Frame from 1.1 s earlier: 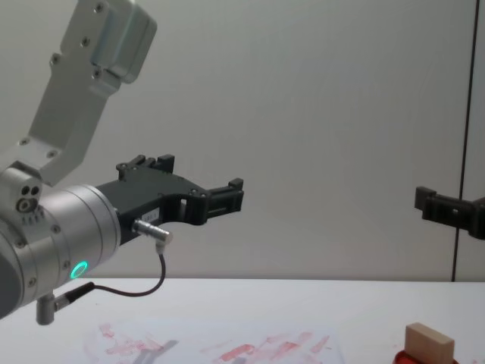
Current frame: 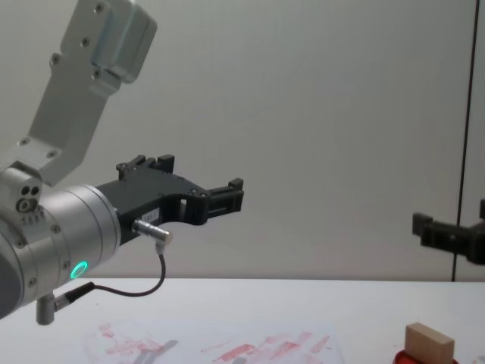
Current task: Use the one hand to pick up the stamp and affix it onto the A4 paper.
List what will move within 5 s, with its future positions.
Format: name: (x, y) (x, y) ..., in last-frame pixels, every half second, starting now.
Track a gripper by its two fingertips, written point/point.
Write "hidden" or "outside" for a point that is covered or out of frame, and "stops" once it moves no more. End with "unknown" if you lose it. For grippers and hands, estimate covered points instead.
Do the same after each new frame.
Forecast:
wooden block stamp: (429, 347) (429, 347) (429, 347) (429, 347) (426, 339) (415, 326) (380, 321) (349, 343) hidden hidden hidden
robot's right gripper: (413, 224)/(477, 209) (409, 279)/(467, 259) (407, 330)/(462, 308) (404, 349)/(446, 332) (414, 348)/(431, 341) (406, 322)/(418, 317) (368, 321)/(380, 314) (333, 353)/(345, 345) outside outside outside

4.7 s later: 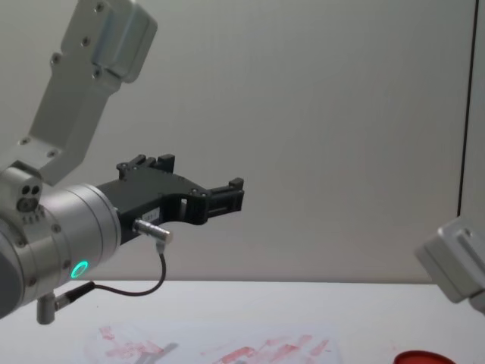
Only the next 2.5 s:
wooden block stamp: hidden hidden hidden (408, 317) (421, 334) (422, 344)
robot's right gripper: outside outside (366, 315)/(378, 309) (401, 319)/(413, 312) (411, 335)/(423, 328) (404, 346)/(431, 329)

